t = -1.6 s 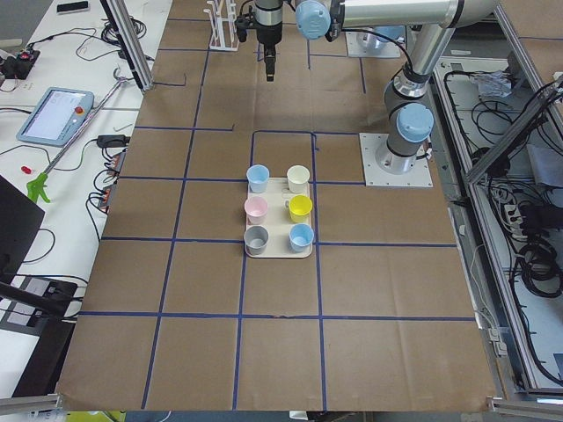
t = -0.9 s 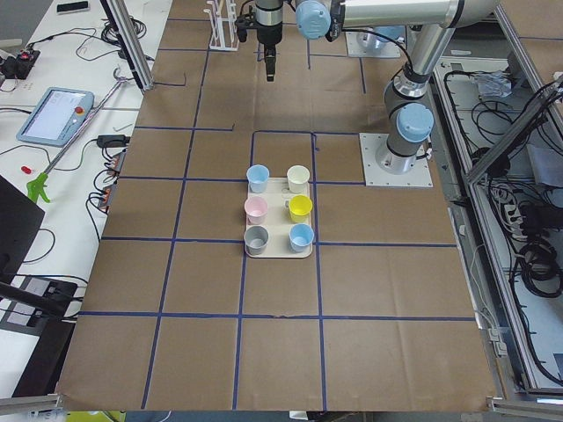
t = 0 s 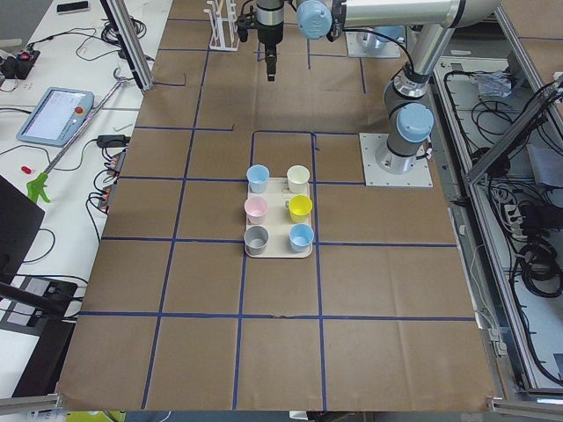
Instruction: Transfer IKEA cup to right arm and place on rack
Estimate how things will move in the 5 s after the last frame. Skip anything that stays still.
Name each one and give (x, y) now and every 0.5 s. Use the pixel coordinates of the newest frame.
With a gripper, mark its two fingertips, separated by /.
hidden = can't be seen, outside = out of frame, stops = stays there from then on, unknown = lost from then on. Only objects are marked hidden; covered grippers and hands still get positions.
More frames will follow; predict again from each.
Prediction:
light blue cup: (258, 178) (258, 178) (258, 178) (258, 178) (258, 178) (258, 178) (258, 178) (255, 177) (250, 175) (244, 163) (232, 119)
robot's left gripper: (271, 81)/(271, 64) (267, 95)/(268, 76) (267, 127)/(268, 106) (262, 147)/(262, 126) (257, 165)/(258, 144) (262, 174)/(263, 154) (262, 176)/(263, 157) (261, 175)/(261, 163) (259, 169)/(259, 169) (244, 157)/(244, 157) (234, 108)/(234, 108)
robot's right gripper: outside outside outside outside outside outside outside (249, 6)/(255, 3) (245, 9)/(253, 15) (249, 2)/(259, 18) outside/(261, 17)

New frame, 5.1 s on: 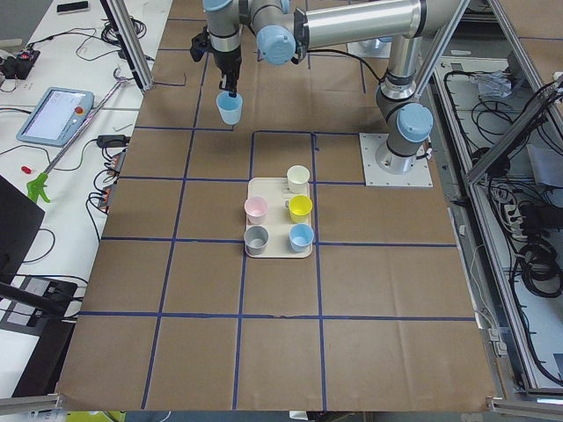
light blue cup: (230, 108) (235, 77) (240, 46) (243, 27) (246, 29) (250, 28) (252, 27) (254, 26) stops
robot's left gripper: (234, 94)/(234, 94) (237, 45)/(237, 45) (246, 17)/(247, 16) (253, 24)/(253, 23) (256, 27)/(257, 27) (261, 26)/(262, 26) (264, 24)/(264, 23) stops
robot's right gripper: outside/(261, 17) outside/(261, 17) outside/(260, 15) outside/(262, 14) outside/(265, 19) (255, 4)/(267, 25) (250, 12)/(263, 32) (244, 14)/(258, 33) (243, 16)/(257, 35) (244, 18)/(258, 37) (244, 21)/(257, 37)

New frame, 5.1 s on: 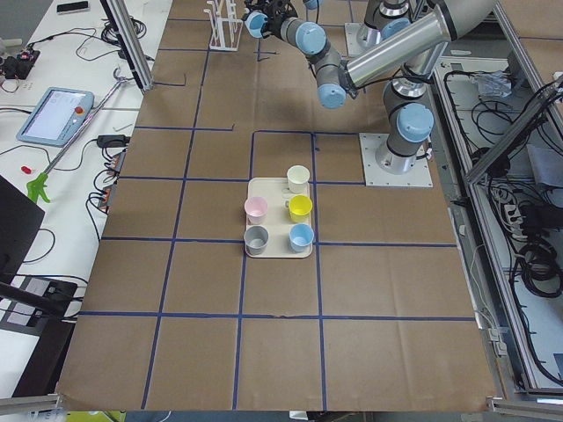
light blue cup: (256, 24) (256, 23) (256, 22) (241, 13) hidden hidden hidden hidden (202, 1) (204, 6) (206, 13)
robot's left gripper: (267, 21)/(267, 21) (264, 21)/(267, 19) (255, 29)/(273, 15) (242, 44)/(260, 26) (231, 70)/(242, 50) (240, 77)/(245, 57) (270, 72)/(271, 54) (280, 75)/(281, 56) (293, 109)/(294, 89) (307, 142)/(308, 120) (306, 157)/(306, 137)
robot's right gripper: (244, 23)/(255, 37) (244, 23)/(254, 36) (244, 23)/(253, 36) (228, 12)/(237, 25) outside/(217, 6) outside outside outside outside (197, 3)/outside (199, 7)/outside

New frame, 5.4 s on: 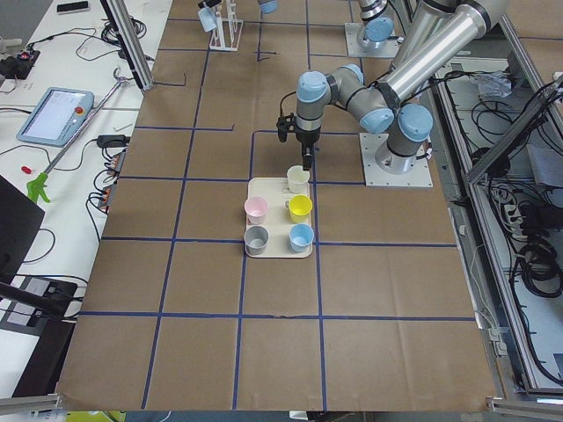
cream cup: (298, 178) (298, 178) (295, 178) (288, 176) (278, 166) (257, 119) (236, 71) (223, 36) (231, 32) (239, 28) (242, 27)
robot's left gripper: (306, 169)/(305, 150) (302, 179)/(301, 160) (299, 179)/(299, 168) (293, 174)/(293, 173) (274, 153)/(274, 153) (244, 102)/(244, 102) (231, 55)/(231, 54) (227, 30)/(228, 29) (236, 24)/(237, 23) (248, 25)/(248, 25) (252, 22)/(253, 22)
robot's right gripper: (200, 7)/outside outside outside outside outside outside outside outside outside outside/(246, 2) outside/(253, 12)

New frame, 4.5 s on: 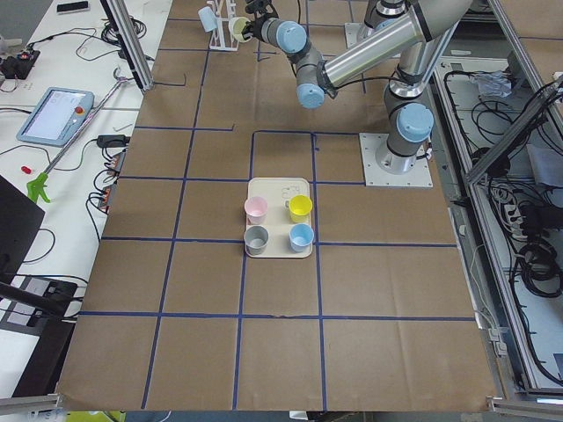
robot's left gripper: (248, 25)/(249, 25) (252, 22)/(253, 22) (255, 21)/(255, 21) (256, 20)/(256, 20) (256, 20)/(256, 20) (256, 20)/(256, 20) (256, 20)/(256, 19) (256, 20)/(256, 19) (256, 19)/(256, 19) (253, 20)/(257, 17) (246, 26)/(265, 13)
robot's right gripper: outside/(246, 3) outside/(254, 12) (250, 1)/(261, 21) (251, 3)/(263, 23) (250, 7)/(262, 27) (242, 13)/(256, 33) (236, 14)/(250, 33) (235, 16)/(248, 36) stops

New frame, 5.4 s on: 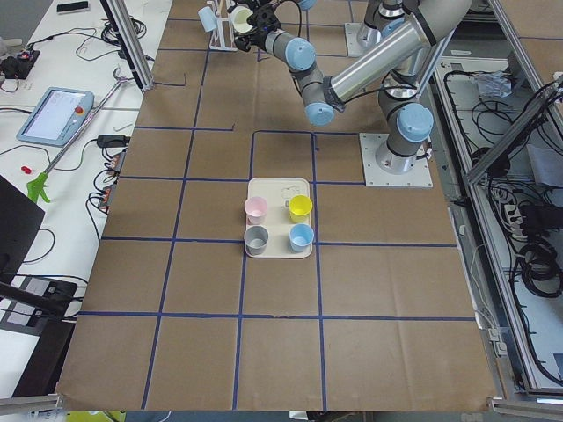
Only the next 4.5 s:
cream cup: (241, 18) (230, 6) hidden hidden hidden hidden hidden hidden hidden (213, 3)
robot's left gripper: (237, 34)/(256, 20) (221, 50)/(237, 32) (205, 70)/(215, 51) (234, 84)/(236, 65) (265, 81)/(263, 63) (274, 77)/(271, 58) (274, 77)/(271, 60) (268, 76)/(266, 59) stops
robot's right gripper: (230, 16)/(240, 30) outside/(224, 9) outside outside outside outside outside outside stops

